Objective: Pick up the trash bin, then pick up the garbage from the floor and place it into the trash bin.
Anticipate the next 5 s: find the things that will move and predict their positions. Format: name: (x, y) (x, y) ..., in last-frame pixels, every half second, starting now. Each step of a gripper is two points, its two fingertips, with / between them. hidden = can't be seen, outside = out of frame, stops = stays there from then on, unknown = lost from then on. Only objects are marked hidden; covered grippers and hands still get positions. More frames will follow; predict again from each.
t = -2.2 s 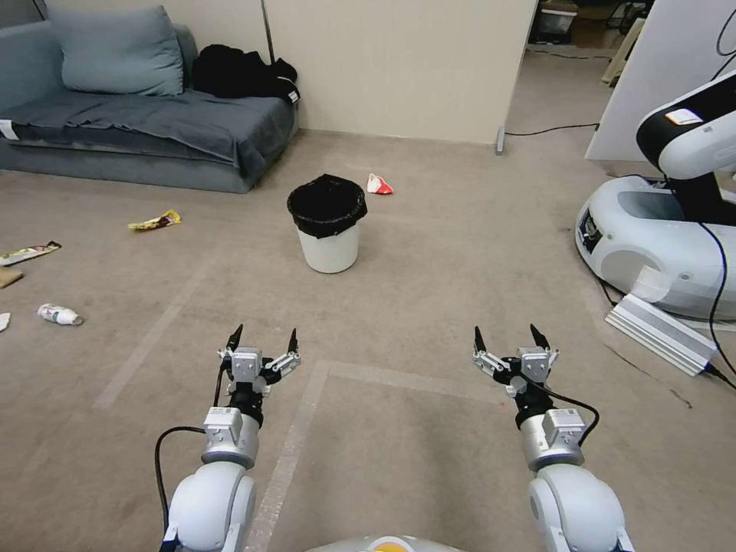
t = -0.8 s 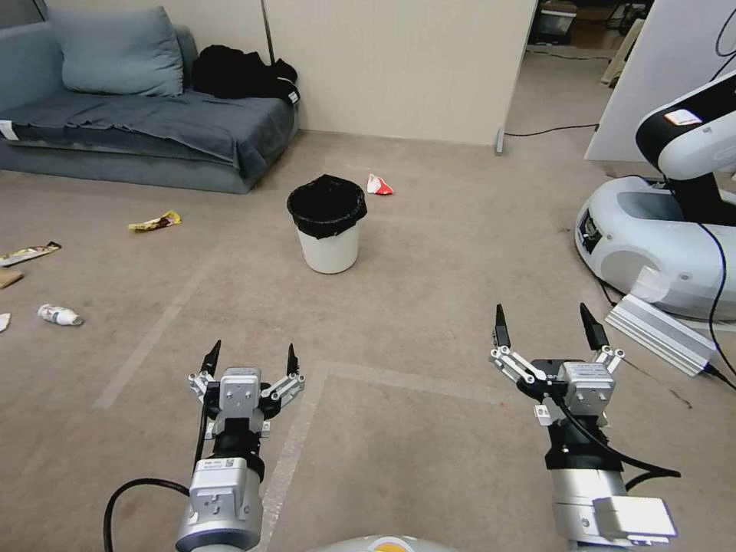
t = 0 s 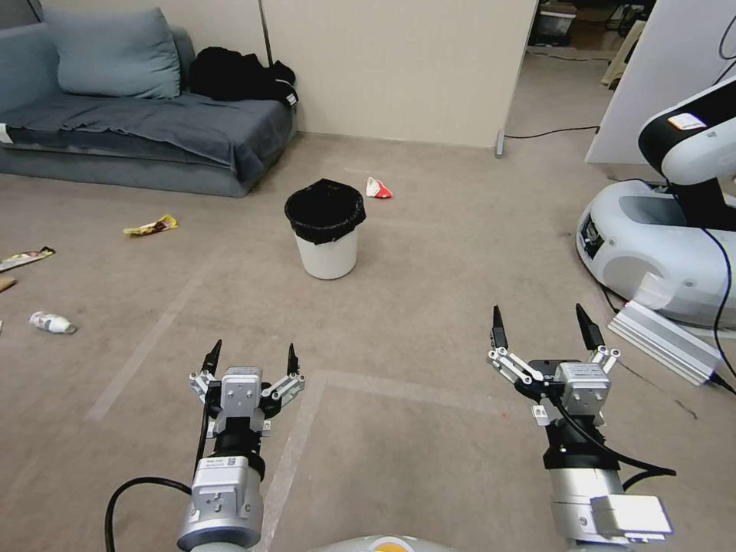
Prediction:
white trash bin with black liner: (325, 229) (320, 262) (314, 296) (309, 332) (305, 369) (304, 384) (304, 384) (303, 384) (303, 385) (302, 385) (312, 388)
crushed red and white paper cup: (377, 189) (379, 208) (380, 228) (382, 248) (383, 268) (384, 276) stops
yellow snack wrapper: (151, 227) (129, 254) (108, 281) (88, 308) (68, 335) (60, 346) stops
robot's left gripper: (221, 343)/(291, 345) (221, 343)/(291, 344) (222, 343)/(292, 344) (222, 343)/(292, 344) (222, 343)/(293, 344) (212, 337)/(281, 336) (194, 355)/(254, 343) (224, 393)/(276, 380) (227, 408)/(277, 396) (238, 406)/(278, 395) (255, 400)/(266, 397)
robot's right gripper: (577, 309)/(497, 310) (575, 309)/(496, 311) (574, 309)/(495, 311) (573, 310)/(494, 311) (565, 305)/(486, 311) (564, 303)/(484, 310) (548, 306)/(471, 315) (544, 307)/(468, 318) stops

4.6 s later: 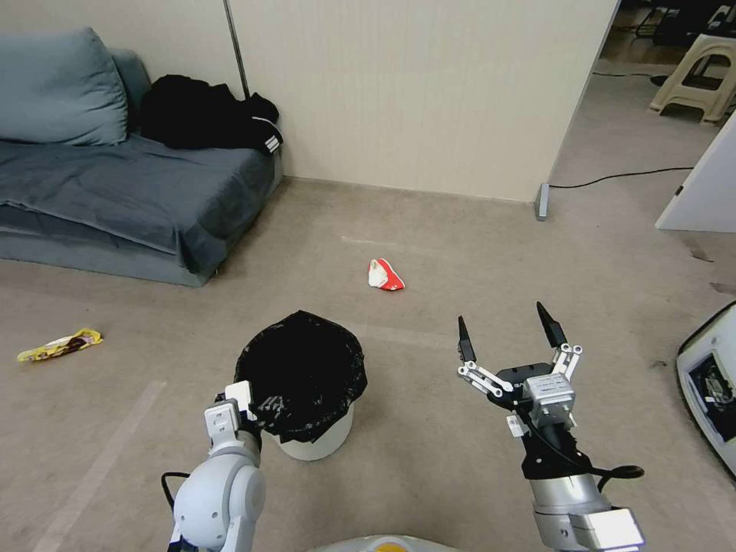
white trash bin with black liner: (302, 385) (314, 389) (317, 391) (306, 391) (297, 396) stops
crushed red and white paper cup: (384, 276) (384, 276) (384, 276) (384, 276) (384, 276) (384, 296) (383, 315) (383, 335) (384, 355) (384, 371) (384, 371)
yellow snack wrapper: (60, 346) (60, 346) (60, 346) (60, 346) (60, 346) (41, 376) (21, 405) (2, 435) hidden hidden hidden
robot's left gripper: (242, 404)/(275, 394) (258, 400)/(263, 398) (260, 402)/(263, 402) (236, 373)/(236, 373) (222, 374)/(222, 374) (226, 369)/(226, 369) (227, 376)/(227, 376) stops
robot's right gripper: (537, 307)/(462, 321) (547, 307)/(470, 317) (563, 303)/(483, 309) (569, 301)/(488, 304) (561, 306)/(483, 310) (552, 310)/(476, 316) (548, 311)/(473, 317) (545, 310)/(470, 317) (539, 309)/(465, 319) (524, 273)/(457, 283) (450, 277)/(403, 283)

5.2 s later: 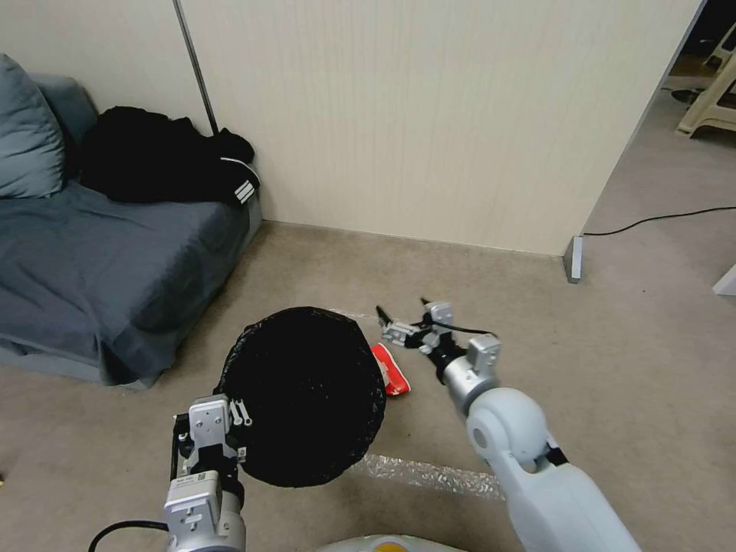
crushed red and white paper cup: (384, 371) (384, 371) (384, 371) (384, 371) (384, 371) (384, 371) (383, 371) (383, 368) (362, 292) (321, 258) (302, 289)
robot's left gripper: (227, 376)/(227, 376) (228, 376)/(228, 376) (229, 375)/(229, 375) (234, 373)/(234, 373) (233, 375)/(234, 375) (232, 377)/(232, 377) (233, 378)/(233, 378) (235, 379)/(235, 379) (236, 377)/(236, 376) (241, 378)/(241, 378) (242, 377)/(243, 377)
robot's right gripper: (421, 300)/(378, 308) (403, 345)/(365, 356) (400, 369)/(364, 385) (391, 369)/(357, 387) (394, 372)/(362, 391) (396, 363)/(367, 379) (384, 365)/(371, 371) (383, 371)/(383, 371) (371, 317)/(371, 317) (310, 284)/(309, 284) (294, 324)/(294, 325)

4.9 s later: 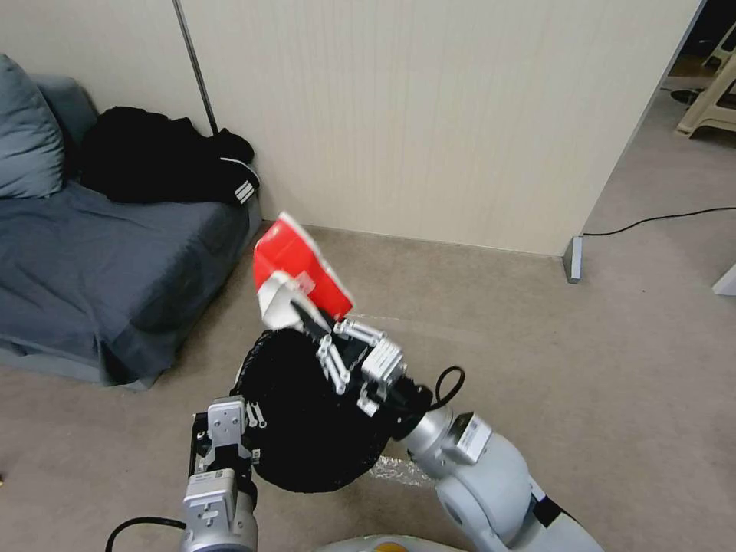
crushed red and white paper cup: (299, 276) (314, 343) (303, 363) (292, 383) (287, 387) (283, 386) (286, 387) stops
yellow snack wrapper: hidden hidden hidden hidden hidden hidden hidden (23, 431) (128, 354) (208, 313) (282, 296)
robot's right gripper: (296, 307)/(296, 308) (308, 362)/(308, 363) (325, 385)/(319, 392) (335, 379)/(301, 423) (407, 286)/(346, 327) (509, 292)/(437, 308) (513, 303)/(445, 314) (507, 305)/(440, 317) (501, 304)/(434, 318) (498, 302)/(431, 317) (492, 301)/(425, 316)

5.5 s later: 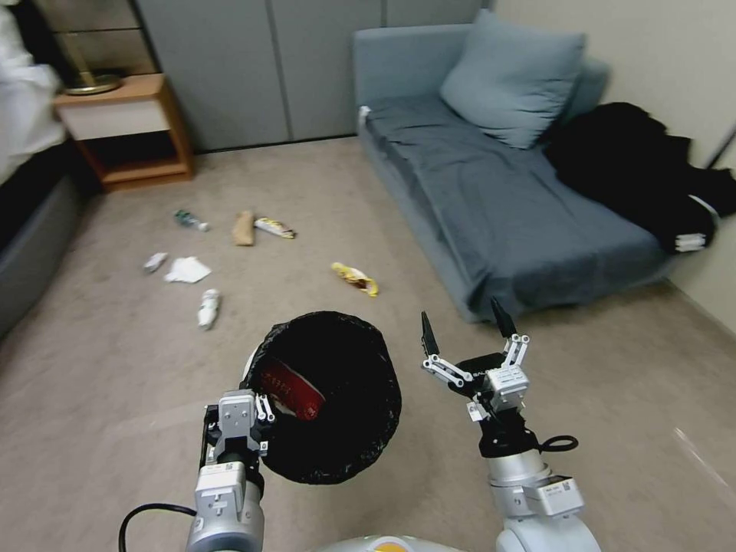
white trash bin with black liner: (322, 397) (320, 395) (316, 392) (316, 393) (317, 394) (317, 393) (313, 388) (305, 385) (302, 389) stops
crushed red and white paper cup: (289, 391) (288, 388) (284, 385) (284, 386) (284, 386) (284, 385) (280, 379) (272, 377) (269, 382) stops
yellow snack wrapper: (355, 278) (381, 278) (381, 278) (381, 289) (380, 323) (381, 368) (382, 385) stops
robot's left gripper: (253, 371)/(253, 370) (252, 369)/(252, 369) (246, 366)/(247, 366) (247, 367)/(247, 367) (248, 367)/(249, 367) (248, 367)/(248, 367) (243, 363)/(244, 363) (233, 360)/(234, 360) (227, 363)/(227, 363) stops
robot's right gripper: (491, 301)/(424, 316) (491, 302)/(425, 317) (489, 302)/(424, 318) (486, 305)/(422, 322) (479, 309)/(415, 327) (478, 310)/(414, 330) (471, 308)/(408, 330) (431, 334)/(387, 361) (403, 354)/(370, 383) (411, 370)/(380, 397) (415, 375)/(386, 397)

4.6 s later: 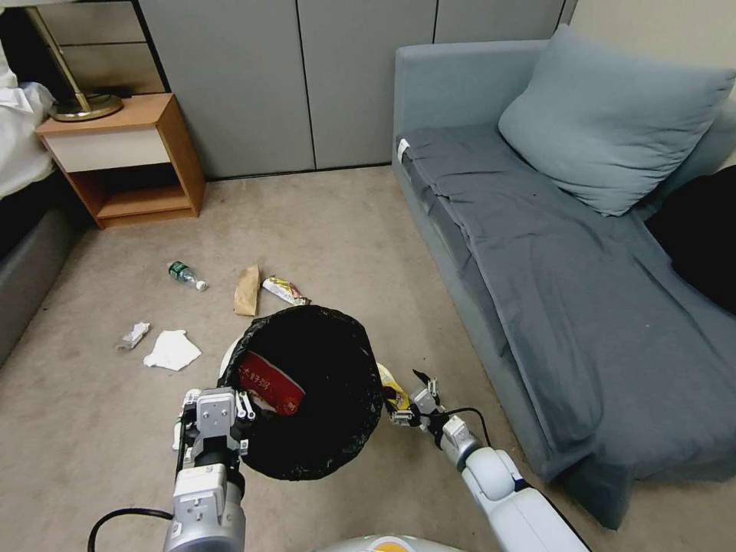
white trash bin with black liner: (300, 392) (302, 392) (302, 394) (305, 394) (306, 394) (307, 395) (307, 396) (307, 398) (309, 397) (313, 398) (315, 399)
yellow snack wrapper: (382, 384) (382, 384) (382, 384) (382, 380) (385, 342) (389, 265) (360, 241) (332, 327) (320, 371) (313, 414) (315, 416)
robot's left gripper: (231, 366)/(231, 366) (232, 366)/(232, 366) (232, 367)/(232, 367) (236, 367)/(237, 367) (235, 366)/(235, 366) (236, 367)/(236, 367) (237, 369)/(237, 369) (238, 370)/(239, 370) (240, 369)/(240, 369) (244, 369)/(245, 369) (247, 370)/(247, 370)
robot's right gripper: (413, 372)/(383, 398) (414, 376)/(386, 397) (402, 386)/(388, 397) (399, 394)/(399, 394) (408, 360)/(408, 360) (430, 258)/(429, 258) (389, 271)/(389, 272) (368, 361)/(368, 361) (361, 394)/(360, 395) (353, 384)/(328, 415) (369, 357)/(322, 410)

